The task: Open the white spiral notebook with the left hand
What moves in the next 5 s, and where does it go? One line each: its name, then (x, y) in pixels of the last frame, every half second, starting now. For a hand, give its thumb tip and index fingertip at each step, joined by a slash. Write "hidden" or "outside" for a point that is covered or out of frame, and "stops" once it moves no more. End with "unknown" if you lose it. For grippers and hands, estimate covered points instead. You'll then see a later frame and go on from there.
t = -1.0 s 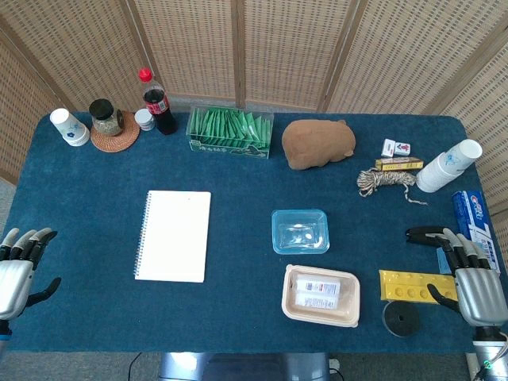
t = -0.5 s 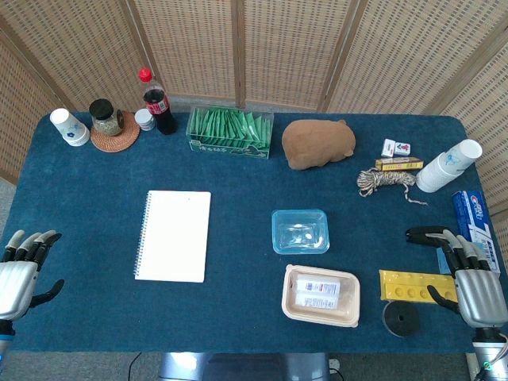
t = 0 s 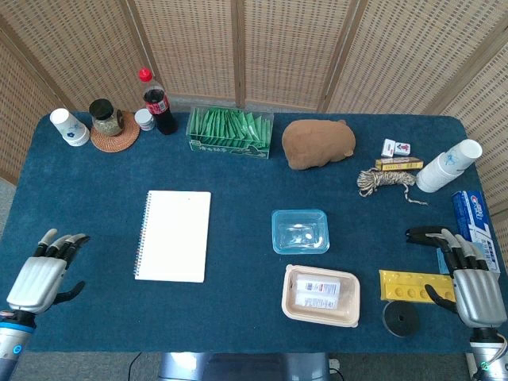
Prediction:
white spiral notebook: (173, 236) (173, 236) (173, 236) (173, 236) (173, 236) (173, 236) (172, 233) (169, 223) (160, 223) (120, 241) (101, 250)
left robot hand: (83, 282)/(89, 237) (136, 289)/(154, 244) (171, 290)/(193, 248) (182, 285)/(203, 245) (188, 284)/(207, 245) (190, 283)/(208, 244) (190, 278)/(206, 237) (183, 264)/(197, 229) (144, 264)/(151, 221) (73, 268)/(66, 230) (54, 282)/(45, 241)
right robot hand: (426, 286)/(435, 237) (432, 286)/(441, 237) (438, 288)/(451, 239) (444, 289)/(458, 242) (449, 292)/(463, 243) (453, 293)/(469, 244) (456, 293)/(473, 245) (456, 293)/(475, 245) (458, 293)/(478, 245) (452, 291)/(472, 243) (447, 289)/(465, 242)

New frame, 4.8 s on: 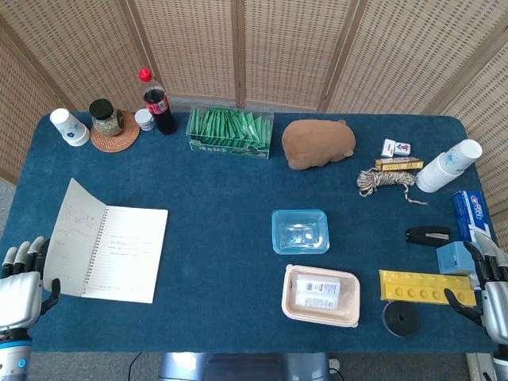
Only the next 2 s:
white spiral notebook: (104, 249) (97, 251) (94, 253) stops
left robot hand: (56, 279)/(49, 240) (49, 288)/(35, 243) (34, 293)/(17, 248) (45, 292)/(36, 246) (61, 291)/(59, 243)
right robot hand: (446, 290)/(464, 242) (447, 289)/(466, 242) (441, 287)/(458, 240) (442, 283)/(459, 236) (441, 282)/(456, 234)

